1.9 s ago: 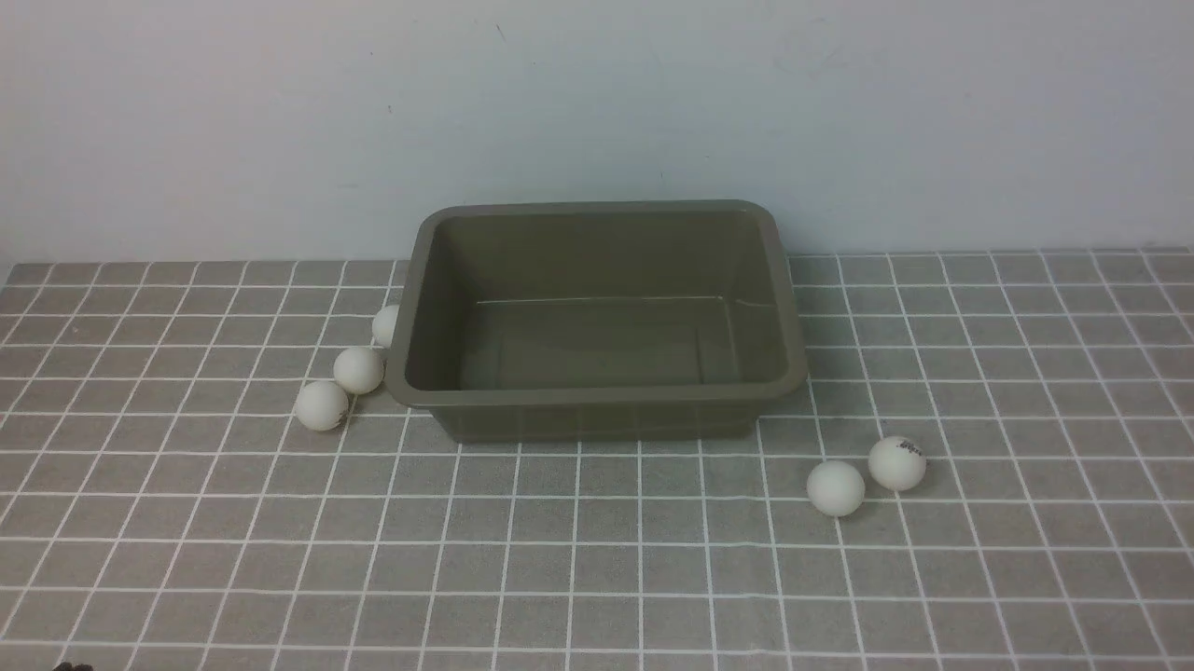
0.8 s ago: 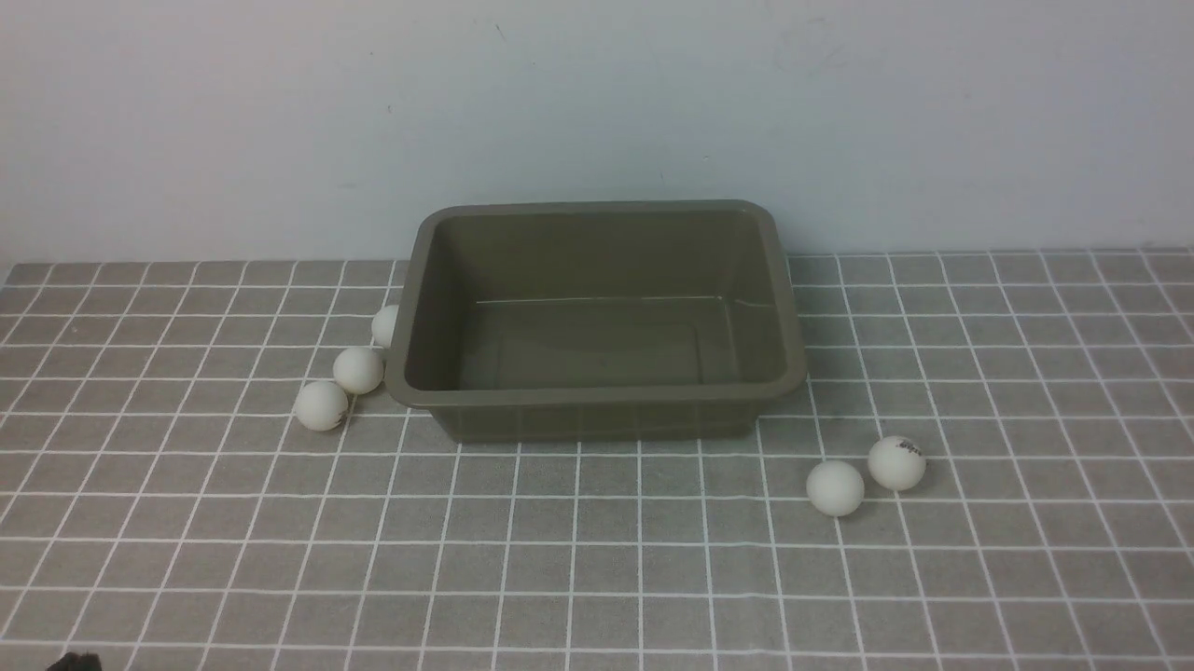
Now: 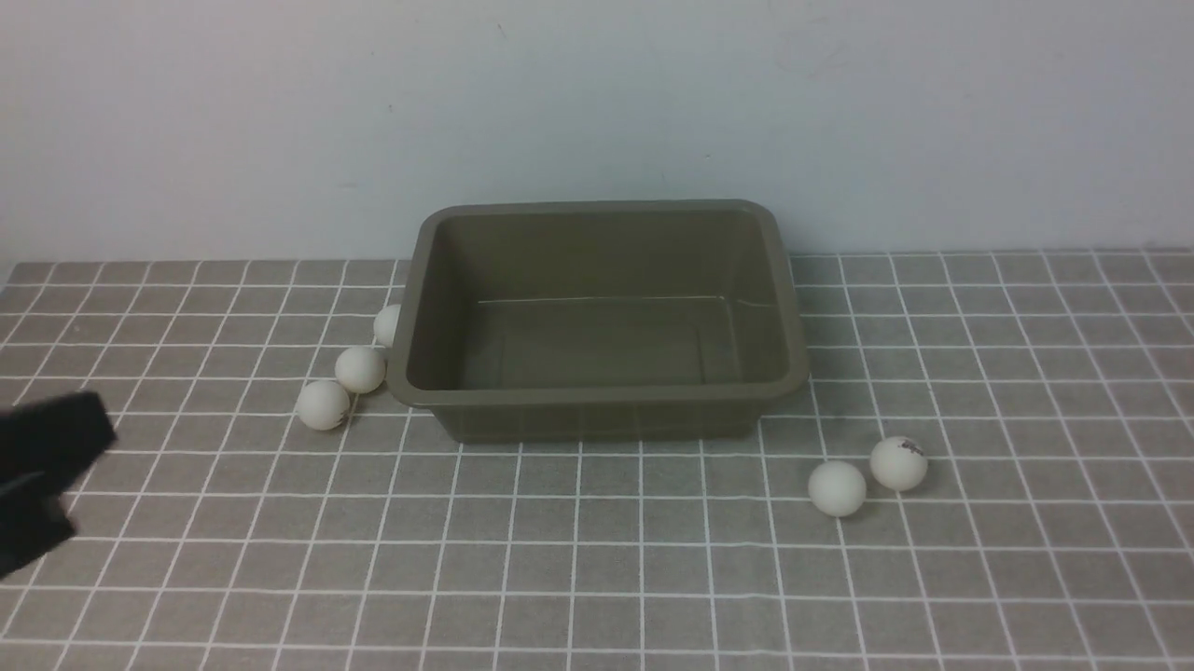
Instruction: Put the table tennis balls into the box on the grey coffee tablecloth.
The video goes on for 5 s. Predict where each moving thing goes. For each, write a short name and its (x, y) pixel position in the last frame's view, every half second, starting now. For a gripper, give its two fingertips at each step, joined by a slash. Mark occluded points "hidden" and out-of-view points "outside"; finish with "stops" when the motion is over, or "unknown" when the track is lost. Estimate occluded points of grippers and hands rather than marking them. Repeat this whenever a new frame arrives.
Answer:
white table tennis ball: (321, 404) (321, 404) (320, 404) (313, 407) (293, 419) (425, 291) (543, 339) (593, 318) (645, 295) (690, 300) (683, 293)
white table tennis ball: (358, 369) (358, 369) (358, 369) (358, 369) (358, 369) (358, 369) (358, 369) (358, 369) (358, 369) (330, 272) (534, 324)
white table tennis ball: (897, 462) (897, 462) (897, 462) (897, 462) (897, 462) (897, 462) (897, 462) (790, 364) (659, 404) (539, 408) (476, 406)
robot's left gripper: (66, 404)/(66, 404) (255, 459)/(255, 459) (269, 388)/(306, 390) (285, 408)/(343, 413) (287, 427)/(328, 432) (415, 291)/(458, 299) (462, 327)/(527, 331) (249, 296)/(253, 296) (339, 351)/(401, 360) (321, 270)/(362, 278) (507, 289)/(556, 306)
robot's right gripper: outside outside outside outside outside (989, 405)/(1045, 407) (876, 450)/(948, 456) (865, 253)/(914, 252) (765, 231)/(840, 209) (979, 385)/(987, 384) (799, 483)/(868, 463)

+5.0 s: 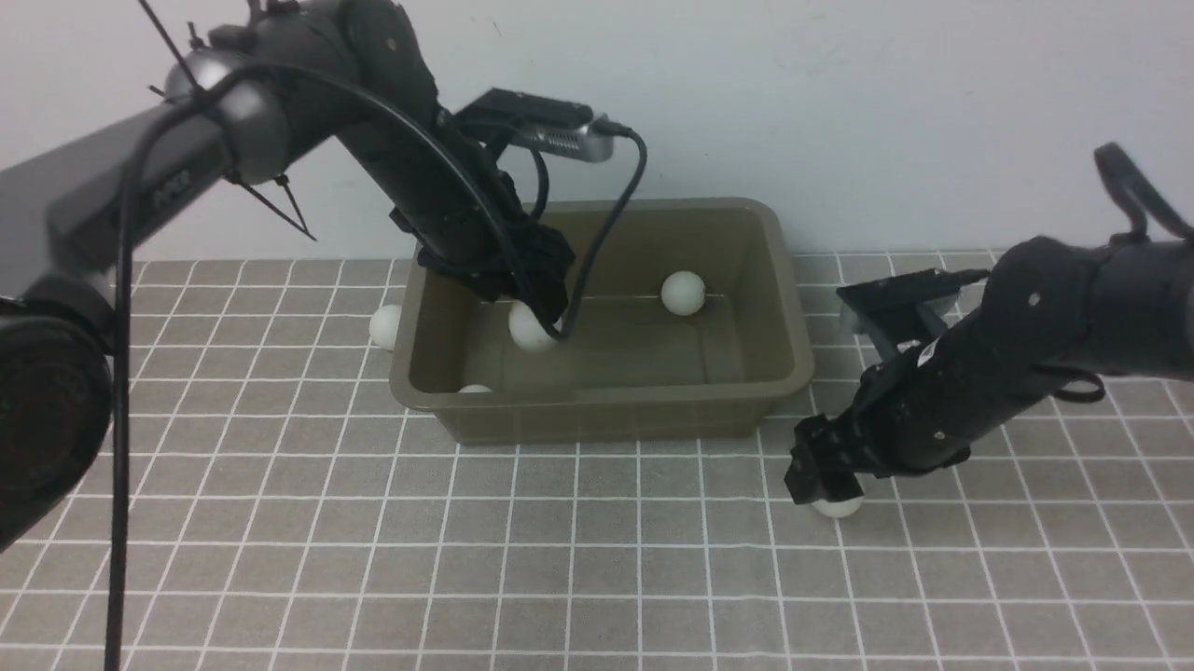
white table tennis ball: (683, 293) (655, 298) (632, 302) stops
white table tennis ball: (534, 324) (591, 355) (631, 370) (622, 366) (595, 371) (588, 373) (596, 373) (607, 378) (613, 376) stops
white table tennis ball: (394, 326) (394, 326) (393, 326) (360, 300) (454, 261) (537, 295) (552, 349) (568, 357) stops
white table tennis ball: (476, 406) (475, 409) (475, 410) (495, 409) (534, 406) (551, 403) stops
white table tennis ball: (836, 488) (775, 325) (710, 283) (676, 315) (676, 298) stops
robot's left gripper: (507, 289)/(556, 306) (237, 194)/(237, 194) (320, 293)/(363, 294) (363, 331)/(399, 334) (482, 137)/(521, 143) (492, 181)/(551, 191) outside (5, 498)/(5, 498) outside outside outside
robot's right gripper: (799, 483)/(868, 463) (803, 349)/(850, 341) (693, 251)/(761, 245) (752, 187)/(815, 175) outside outside outside outside outside stops

